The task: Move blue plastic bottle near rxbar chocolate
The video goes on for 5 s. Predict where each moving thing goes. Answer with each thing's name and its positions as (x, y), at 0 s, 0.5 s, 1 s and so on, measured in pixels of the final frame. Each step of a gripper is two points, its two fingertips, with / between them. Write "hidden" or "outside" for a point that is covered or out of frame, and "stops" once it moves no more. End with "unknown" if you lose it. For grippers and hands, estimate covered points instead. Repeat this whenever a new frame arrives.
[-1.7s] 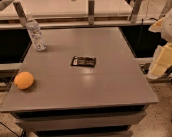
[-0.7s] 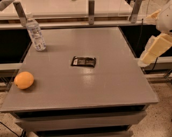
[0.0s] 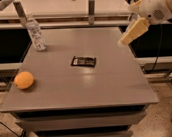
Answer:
robot gripper: (121, 44)/(129, 8) (104, 36)/(116, 5) (93, 32)/(109, 4) (88, 30)/(107, 5) (77, 25)/(95, 2) (62, 21)/(79, 0) (50, 21)/(65, 0) (40, 23)/(54, 1) (35, 28)/(48, 5) (30, 32)/(43, 9) (27, 35)/(39, 11)

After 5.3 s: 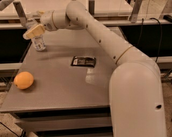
clear plastic water bottle with blue label: (36, 33) (36, 33) (37, 32) (42, 29) (51, 28) (60, 31) (66, 35) (69, 36) (69, 38) stops
robot gripper: (25, 37)/(37, 12) (24, 34)/(32, 16) (25, 31)/(29, 19) (32, 27)/(38, 16) (41, 26)/(49, 14) (50, 29)/(58, 17) (58, 33)/(65, 20) (60, 35)/(68, 22) (60, 37)/(69, 23) (59, 42)/(71, 22) (60, 46)/(74, 19)

